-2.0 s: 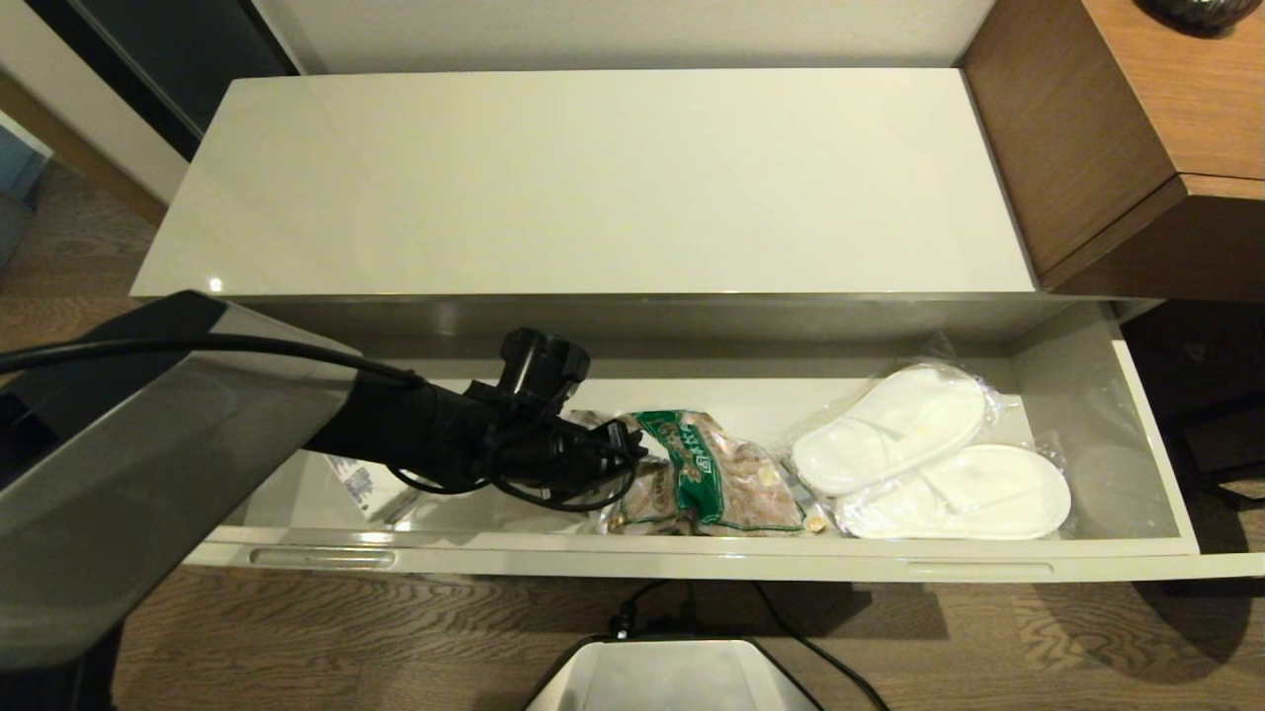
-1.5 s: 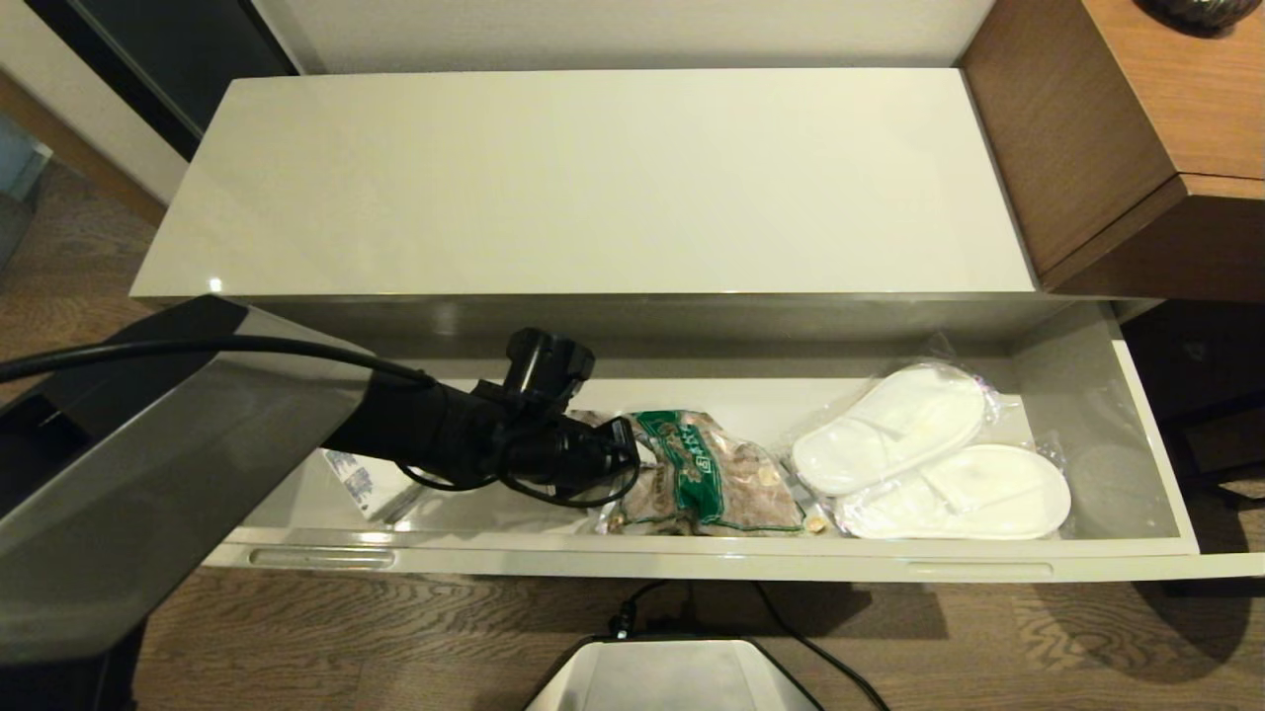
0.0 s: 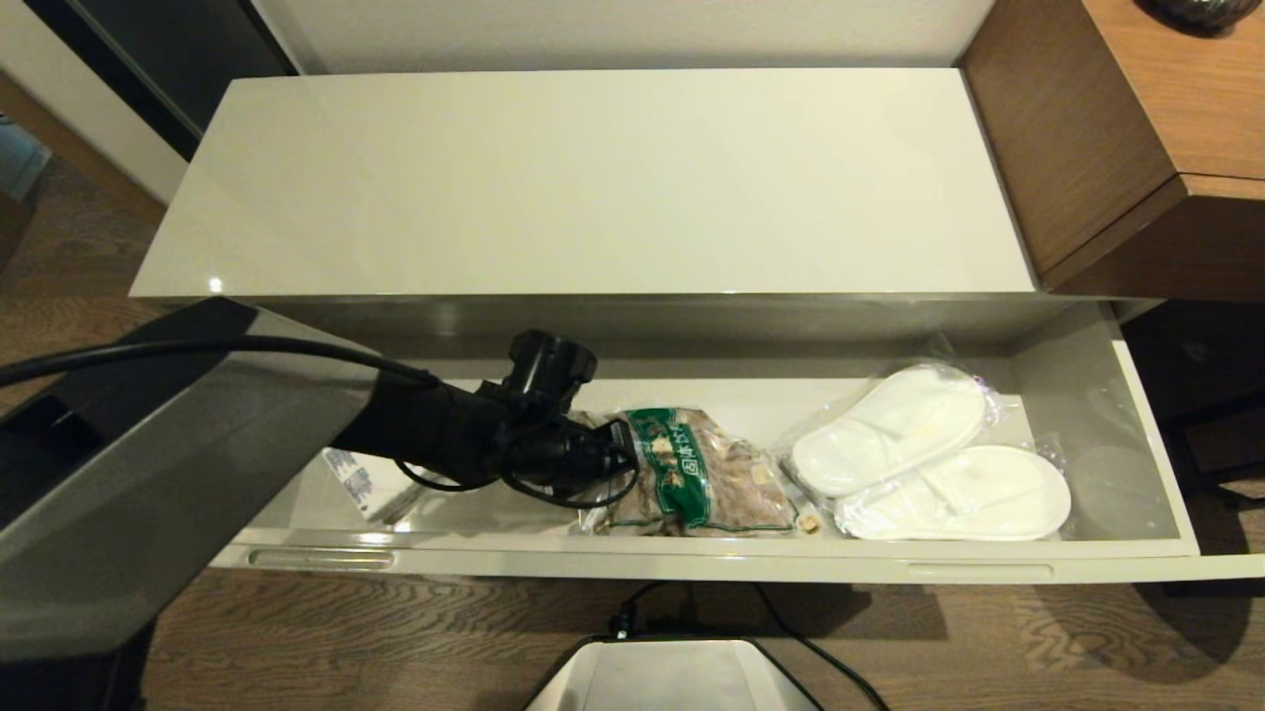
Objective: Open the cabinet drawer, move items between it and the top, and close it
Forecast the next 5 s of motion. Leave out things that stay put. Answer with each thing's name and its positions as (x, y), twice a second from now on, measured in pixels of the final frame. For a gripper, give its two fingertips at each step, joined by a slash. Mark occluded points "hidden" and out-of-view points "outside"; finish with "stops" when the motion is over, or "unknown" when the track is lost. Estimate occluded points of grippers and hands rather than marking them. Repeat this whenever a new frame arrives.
clear plastic bag with green label: (678, 472) (613, 428) (547, 384) (488, 331) (528, 195) (575, 209) (574, 212) (593, 213) (602, 213) stops
robot's left gripper: (632, 469)/(636, 468) (591, 396)/(595, 394) (500, 362)/(505, 359) (449, 279)/(454, 275) (494, 110)/(499, 108) (507, 207)/(512, 206) (520, 245)/(524, 245) (517, 248)/(541, 245) (499, 234)/(557, 224) (449, 169)/(534, 148) (389, 125)/(492, 95)

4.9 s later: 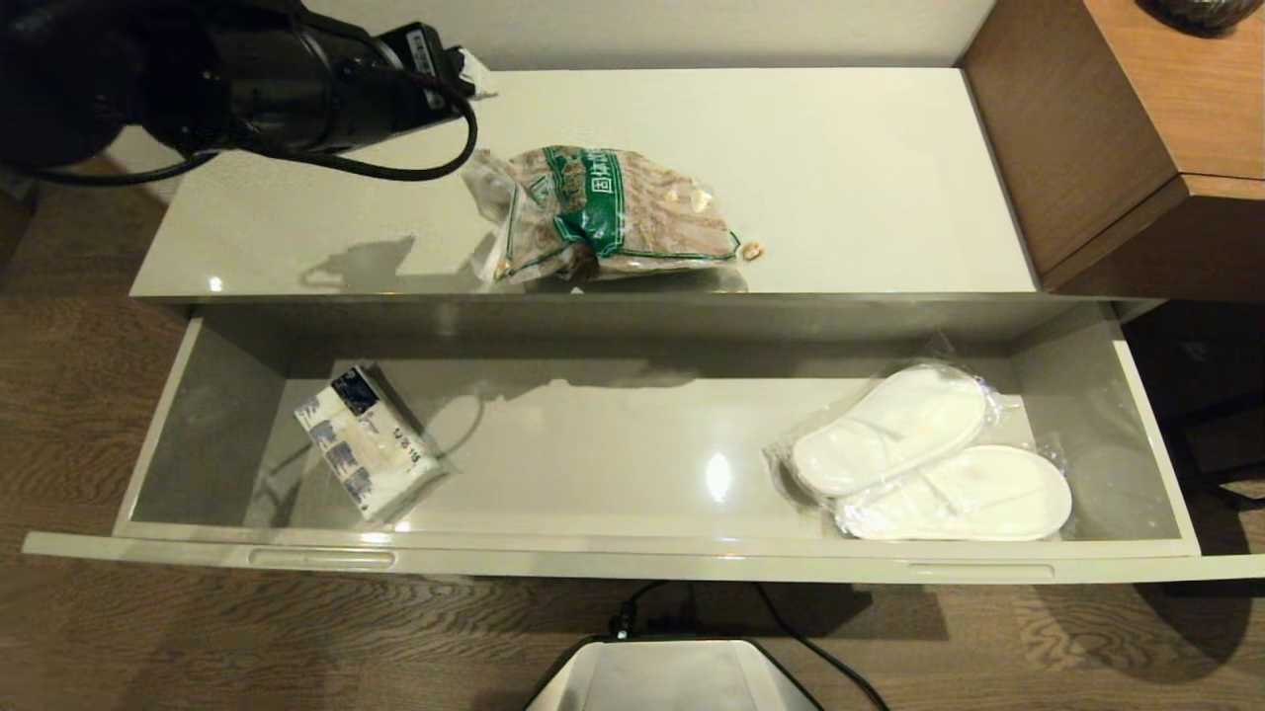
clear plastic bag with green label: (609, 213) (609, 213) (609, 213) (609, 213) (609, 213) (609, 213) (609, 213) (609, 213) (609, 213) (609, 219) (609, 249)
glossy white cabinet drawer: (652, 446) (652, 446) (652, 446) (652, 446) (652, 446) (652, 446) (652, 446) (652, 446) (652, 446) (653, 454) (654, 490)
robot's left gripper: (405, 125)/(507, 95) (334, 157)/(396, 140) (29, 346)/(35, 346) outside outside outside outside outside outside outside outside

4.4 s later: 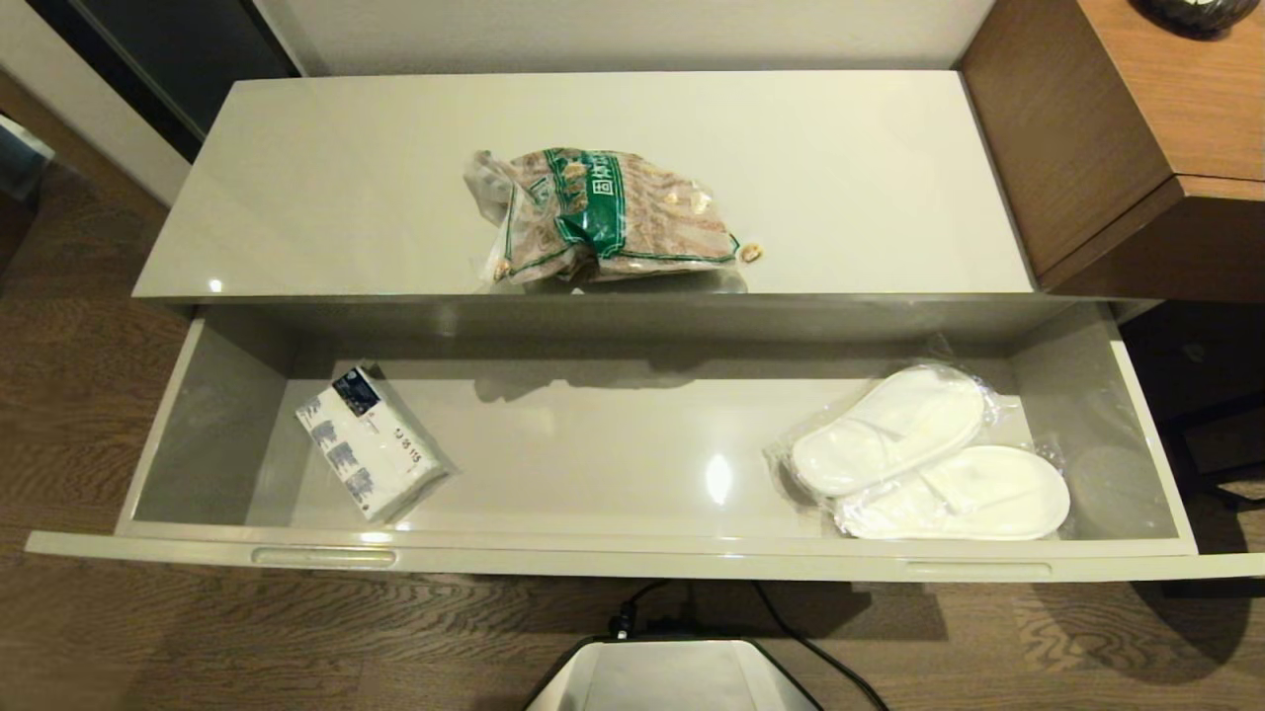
clear plastic bag with green label: (609, 213) (609, 243) (609, 256) stops
glossy white cabinet drawer: (652, 446) (654, 483) (654, 502) stops
robot's left gripper: outside outside outside outside outside outside (362, 300)/(366, 298) (471, 296)/(503, 245) (491, 316)/(526, 246) (518, 294)/(550, 225) (539, 273)/(558, 232)

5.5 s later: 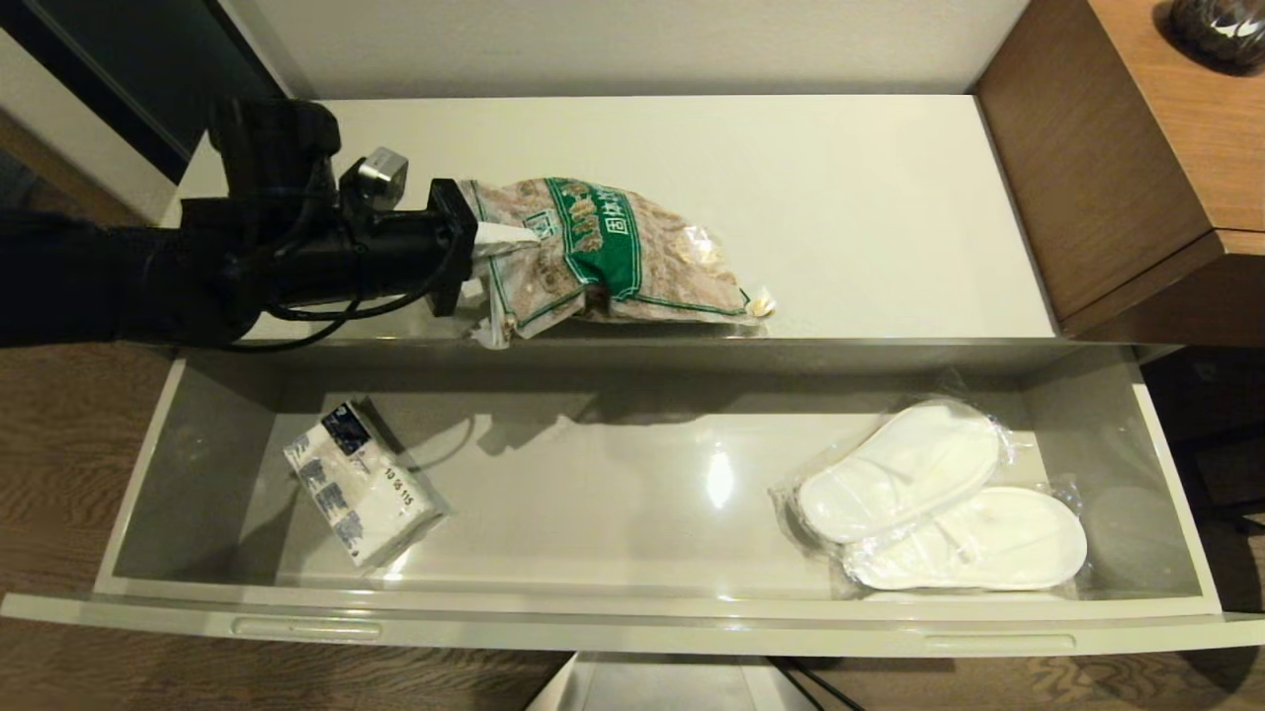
clear plastic bag with green label: (605, 257) (505, 286) (415, 413) (430, 497) (506, 513) (585, 525) (577, 397) (565, 454) (565, 513) (562, 532) (554, 521)
robot's left gripper: (539, 247)/(543, 238) (489, 216)/(492, 205) (366, 382)/(367, 373) (380, 474)/(381, 468) (465, 457)/(467, 453) (522, 444)/(525, 441) (535, 370)/(537, 367) (543, 455)/(546, 453) (562, 506)/(565, 505) (551, 530)/(554, 529) (545, 499)/(574, 492)

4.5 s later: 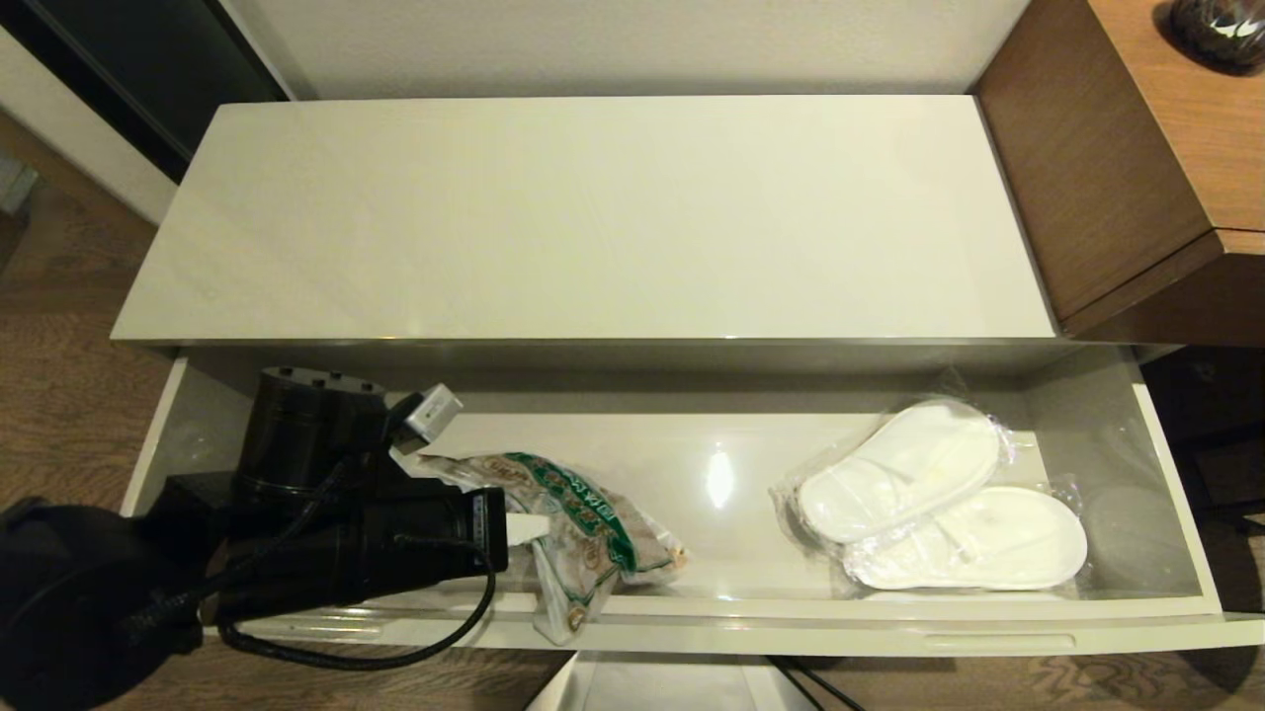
clear plastic bag with green label: (561, 533) (553, 520) (547, 513) (547, 513) (547, 513) (547, 513) (547, 513) (548, 508) (551, 429) hidden hidden
glossy white cabinet drawer: (654, 502) (654, 502) (654, 502) (654, 502) (654, 502) (654, 502) (654, 502) (654, 496) (656, 417) (656, 375) (656, 358)
robot's left gripper: (551, 530)/(555, 529) (543, 496)/(575, 488) (508, 442)/(566, 421) (424, 468)/(499, 439) (352, 663)/(404, 657) outside outside (393, 675)/(397, 674) (431, 531)/(435, 530) (467, 410)/(470, 409) (408, 387)/(413, 386)

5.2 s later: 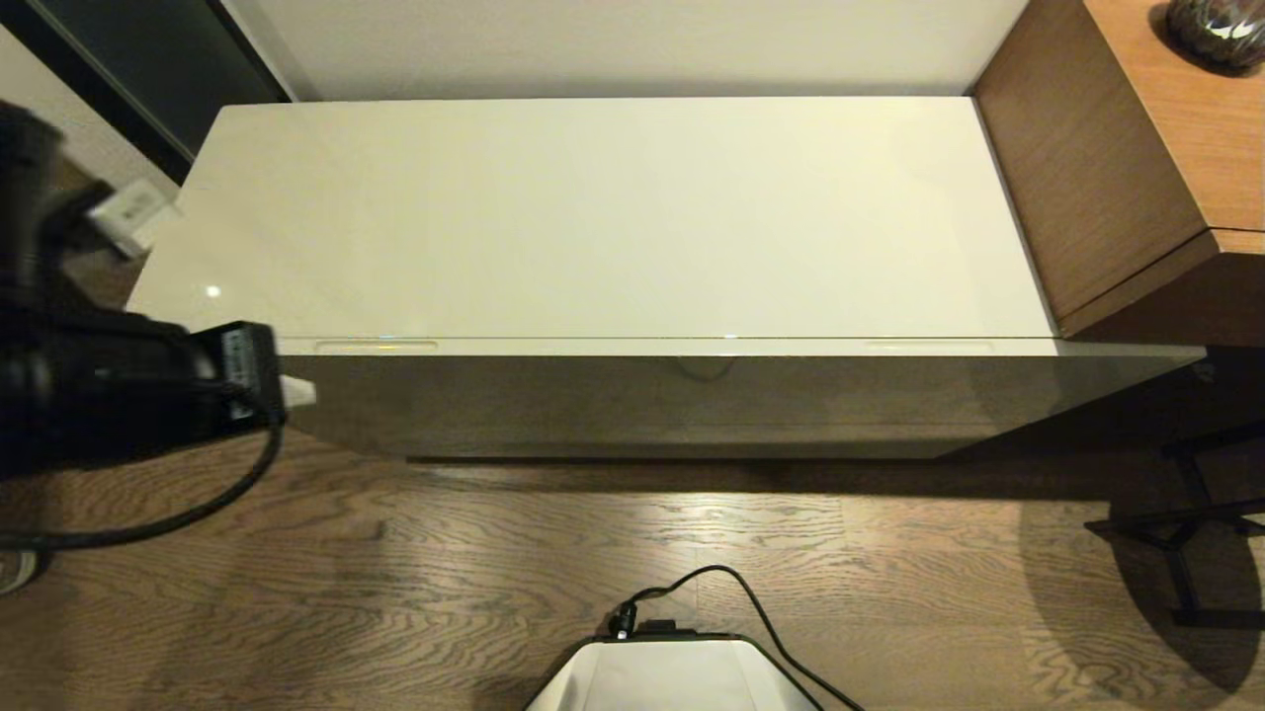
robot's left gripper: (319, 396)/(324, 395) outside outside outside outside outside outside outside outside stops

